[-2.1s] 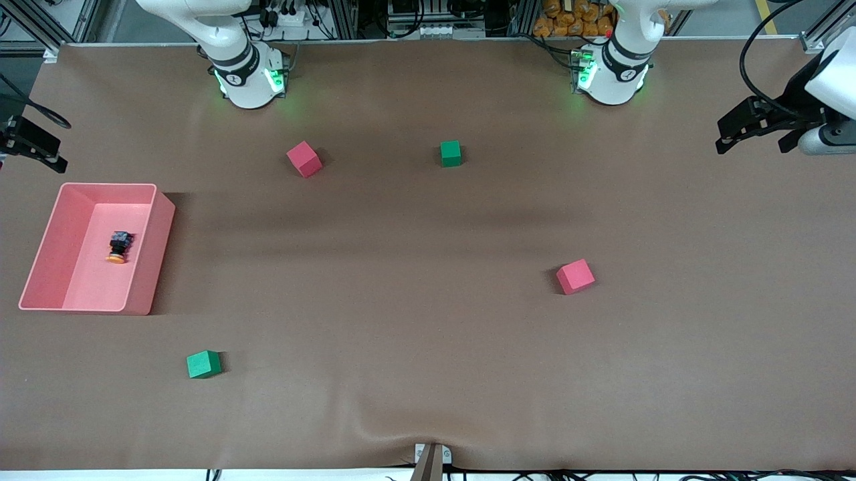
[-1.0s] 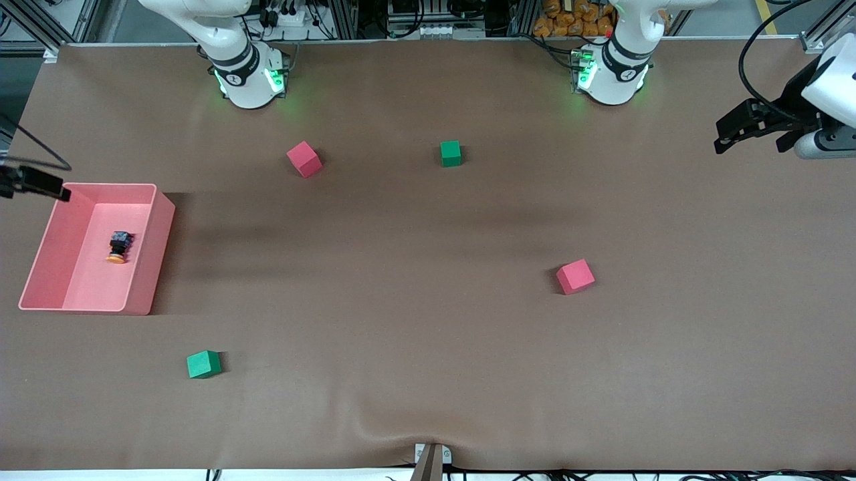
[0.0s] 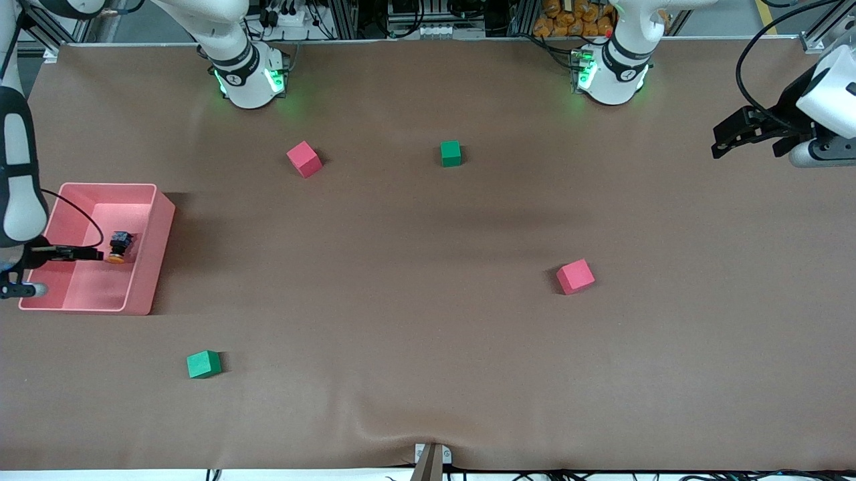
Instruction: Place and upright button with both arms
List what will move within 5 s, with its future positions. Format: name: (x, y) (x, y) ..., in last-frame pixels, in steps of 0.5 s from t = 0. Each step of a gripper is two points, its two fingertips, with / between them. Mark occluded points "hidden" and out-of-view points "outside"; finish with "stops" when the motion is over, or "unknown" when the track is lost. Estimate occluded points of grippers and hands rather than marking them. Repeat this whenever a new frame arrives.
black push button with orange cap: (119, 247) (119, 247) (119, 247) (120, 248) (121, 249) (140, 251) (256, 256) (372, 262) (430, 263) stops
robot's left gripper: (716, 154)/(773, 152) (716, 154)/(773, 152) (716, 155)/(773, 153) (716, 162)/(773, 160) (711, 168)/(767, 166) (704, 170)/(758, 168) (696, 177)/(749, 175) (656, 192)/(704, 193) (614, 202)/(659, 206) (564, 210)/(607, 219) (518, 226)/(558, 238)
robot's right gripper: (63, 255)/(99, 255) (83, 258)/(116, 258) (100, 256)/(125, 255) (107, 259)/(120, 258) (76, 260)/(90, 258) (132, 268)/(149, 266) (286, 283)/(302, 278) (394, 274)/(409, 269) (418, 273)/(433, 270) (415, 271)/(444, 266) (385, 291)/(424, 287)

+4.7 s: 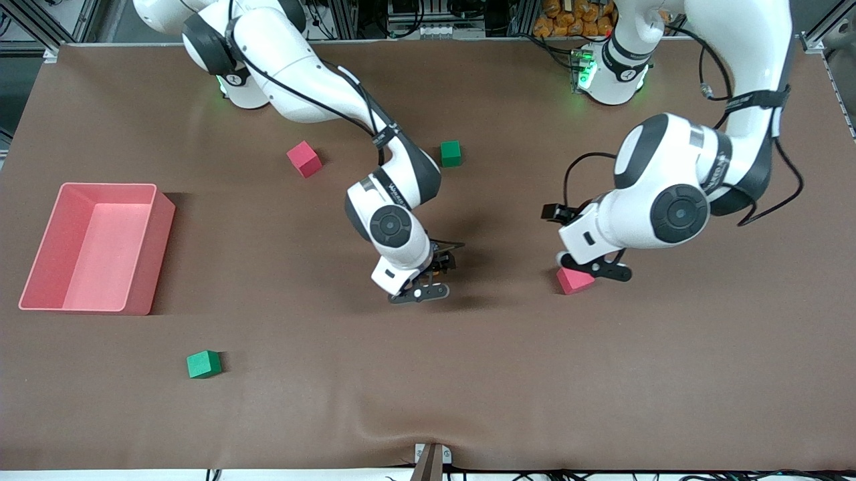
black push button with orange cap: (431, 259) (431, 259) (431, 259) hidden hidden hidden hidden hidden hidden (411, 283) (413, 291)
robot's left gripper: (551, 217)/(592, 227) (493, 234)/(532, 247) (435, 240)/(472, 249) (417, 248)/(453, 252) (415, 252)/(450, 254) (417, 251)/(450, 253) (421, 251)/(446, 253) (424, 250)/(440, 252) (415, 257)/(430, 257) (395, 278)/(411, 274) (405, 292)/(420, 288)
robot's right gripper: (409, 275)/(444, 269) (357, 303)/(397, 301) (228, 311)/(271, 313) (114, 268)/(166, 274) (64, 210)/(117, 217) (16, 182)/(71, 185) (9, 184)/(66, 185) (30, 178)/(85, 180) stops

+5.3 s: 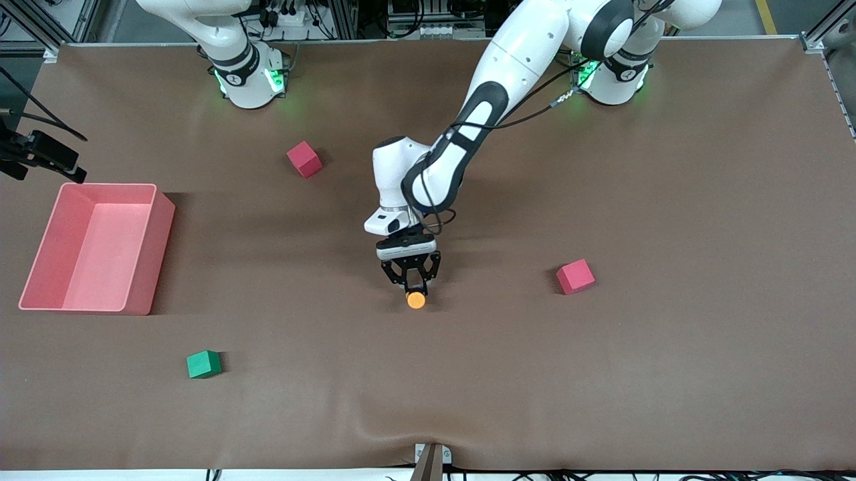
robot's left gripper: (409, 297)/(425, 294) (412, 304)/(428, 303) (415, 305)/(431, 303) (414, 302)/(429, 301) (410, 298)/(429, 296) (395, 288)/(429, 283) (378, 267)/(411, 260) (366, 241)/(397, 227) (377, 223)/(414, 205) (469, 213)/(516, 193) (607, 185)/(665, 177)

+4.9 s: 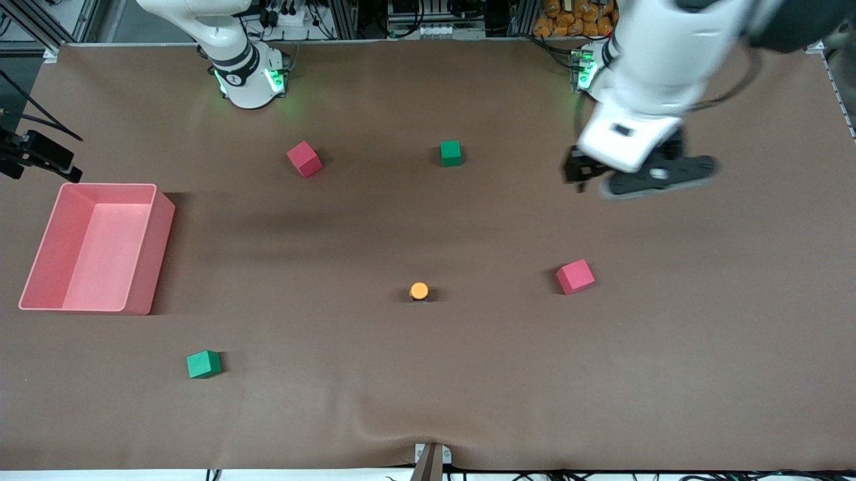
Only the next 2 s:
robot's left gripper: (582, 188)/(639, 177) (702, 172)/(763, 169) (716, 169)/(770, 167) (715, 149)/(770, 147) (721, 133)/(778, 131)

